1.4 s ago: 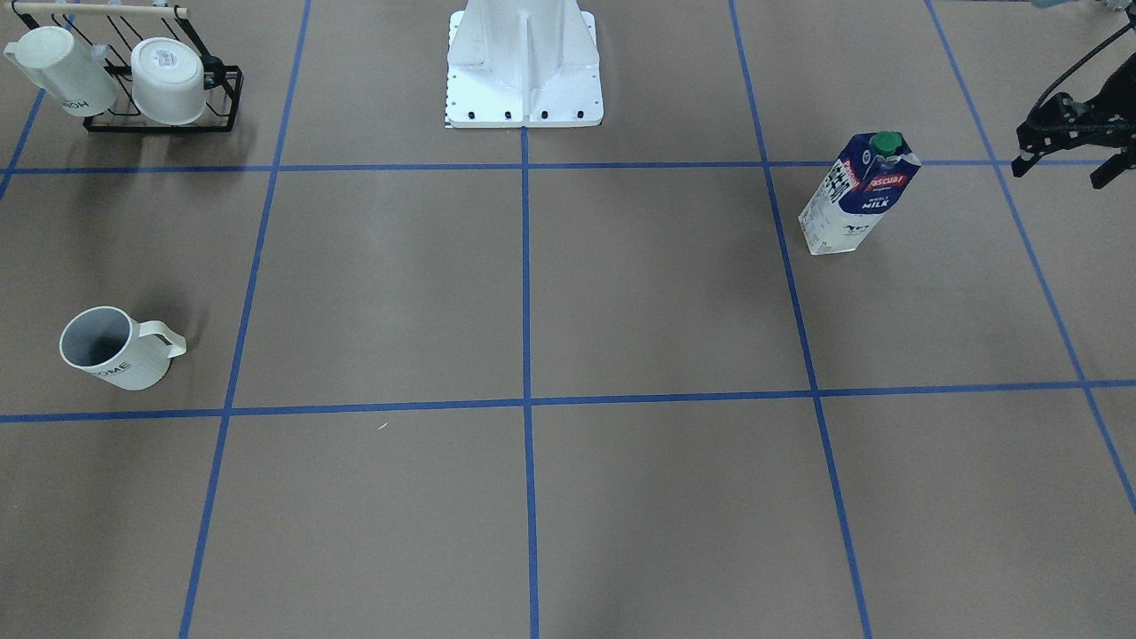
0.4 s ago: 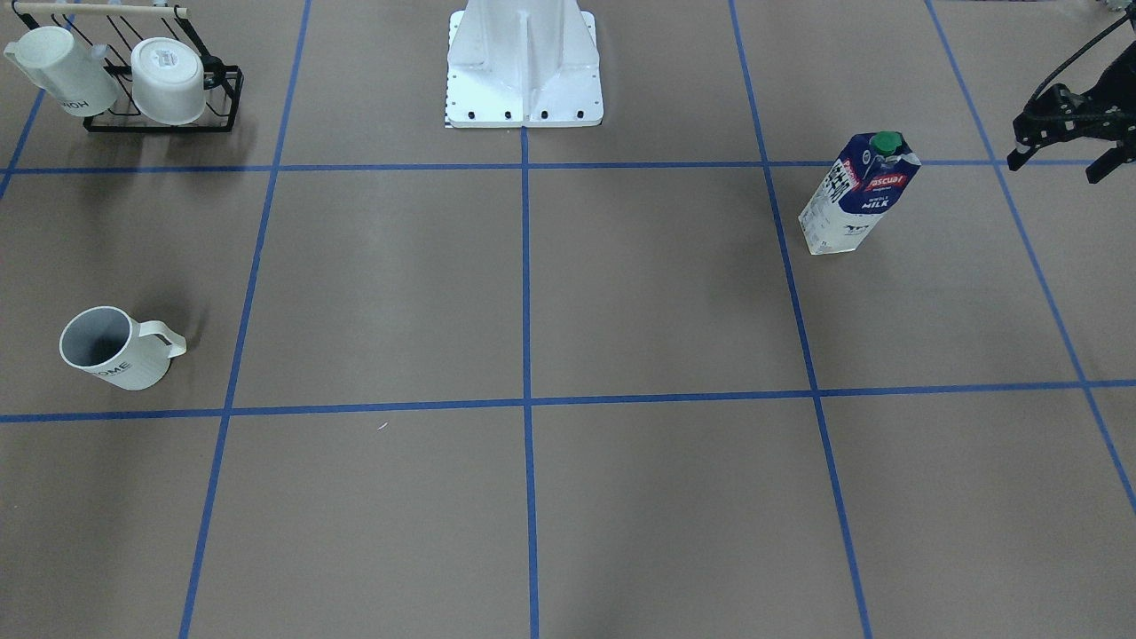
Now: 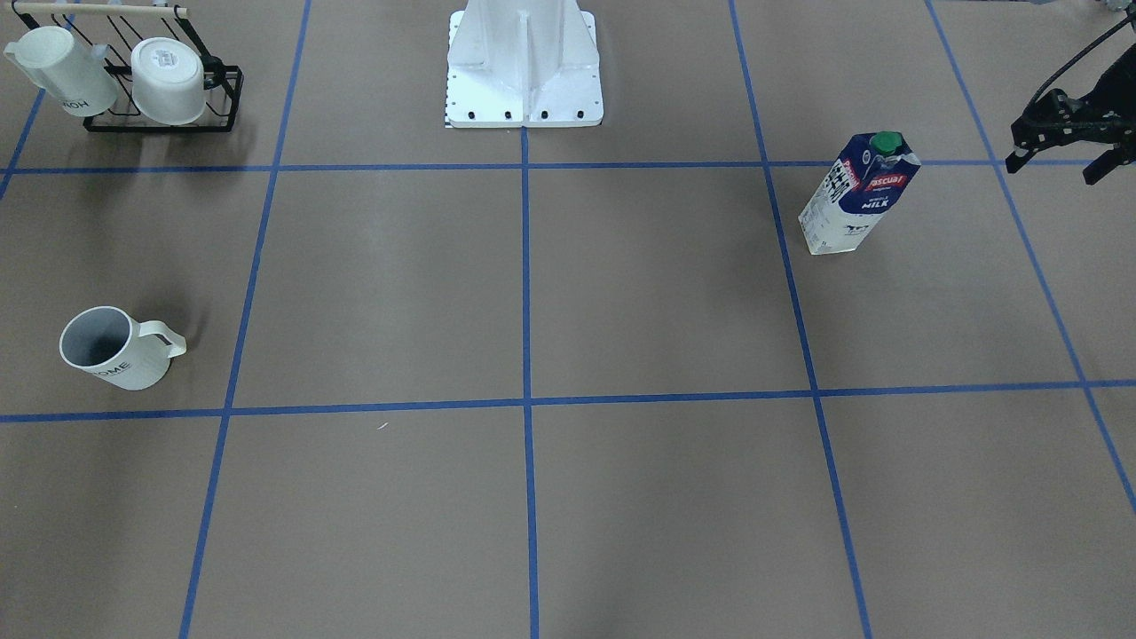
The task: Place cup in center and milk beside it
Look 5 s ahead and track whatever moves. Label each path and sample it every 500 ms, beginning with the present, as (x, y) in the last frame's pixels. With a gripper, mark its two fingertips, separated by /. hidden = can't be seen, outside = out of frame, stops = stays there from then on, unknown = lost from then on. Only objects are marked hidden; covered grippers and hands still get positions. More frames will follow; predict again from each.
white mug with HOME lettering: (121, 348) (121, 348) (121, 348) (121, 348) (130, 348) (154, 349) (177, 350) (335, 361) (505, 373) (515, 375) (523, 377)
robot's right gripper: outside (9, 221)/outside (45, 302)/outside (86, 322)/(12, 334) (96, 328)/(26, 339) (85, 338)/(62, 342) (124, 350)/(121, 351) (323, 336)/(319, 336) (465, 365)/(462, 365) (496, 368)/(493, 368) (520, 363)/(478, 363)

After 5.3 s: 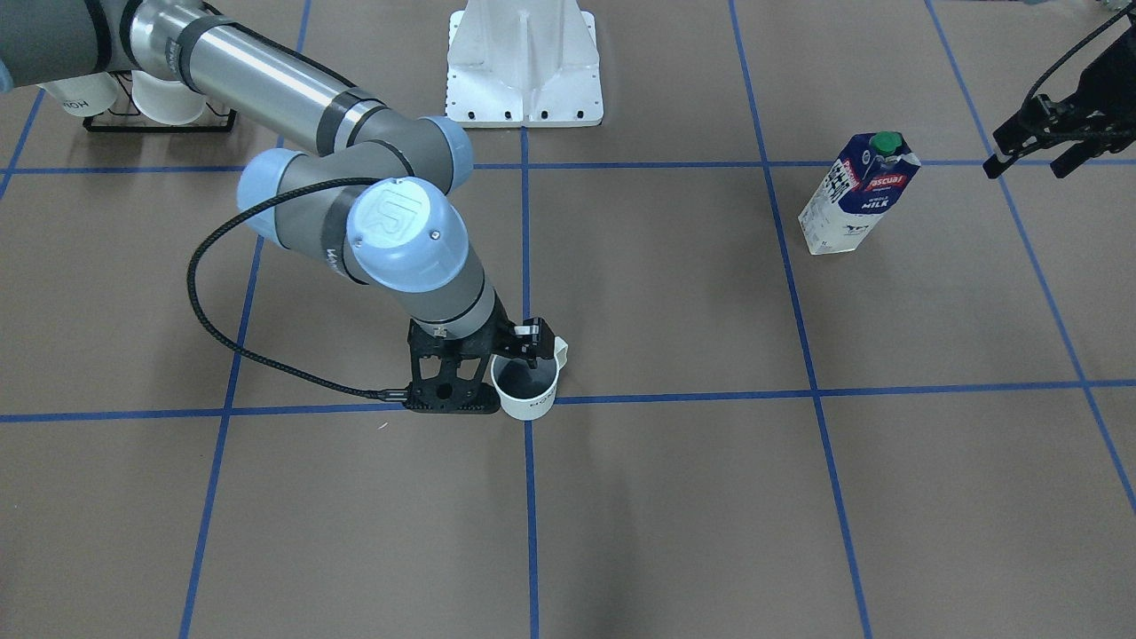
blue and white milk carton: (859, 193) (859, 193) (859, 193) (859, 193) (859, 193) (859, 193) (859, 201) (800, 249) (707, 319) (625, 379) (605, 385)
robot's left gripper: (1051, 172)/(987, 173) (977, 156)/(914, 163) (933, 150)/(872, 156) (923, 167)/(862, 172) (907, 177)/(848, 182) (893, 173)/(837, 178) (892, 176)/(858, 179) (864, 213)/(832, 215) (763, 289)/(727, 293) (645, 353)/(607, 353) (627, 360)/(588, 360)
robot's right gripper: (524, 358)/(460, 358) (384, 324)/(312, 322) (341, 294)/(270, 294) (328, 296)/(258, 294) (272, 289)/(201, 286) (238, 281)/(167, 278) (227, 279)/(155, 275) (174, 253)/(99, 248) (136, 237)/(59, 234) stops

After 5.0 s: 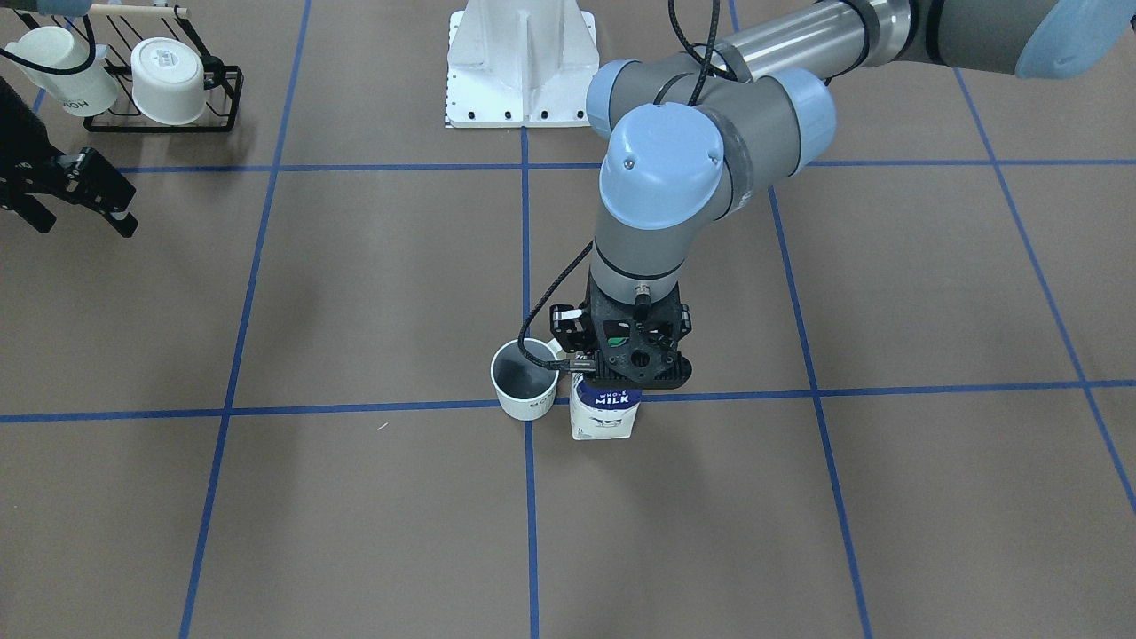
robot's left gripper: (627, 360)/(589, 360) (652, 343)/(578, 342) (809, 248)/(729, 246) (996, 197)/(916, 190) (1070, 185)/(993, 177) (1076, 185)/(1000, 176) (1076, 182)/(1001, 174) (1075, 182)/(1000, 174) (1066, 177)/(992, 173) stops
robot's right gripper: (130, 231)/(53, 228) (131, 233)/(53, 229) (105, 236)/(24, 233) (39, 228)/outside (2, 203)/outside outside (0, 182)/outside (2, 181)/outside (2, 184)/outside (7, 182)/outside (15, 183)/outside

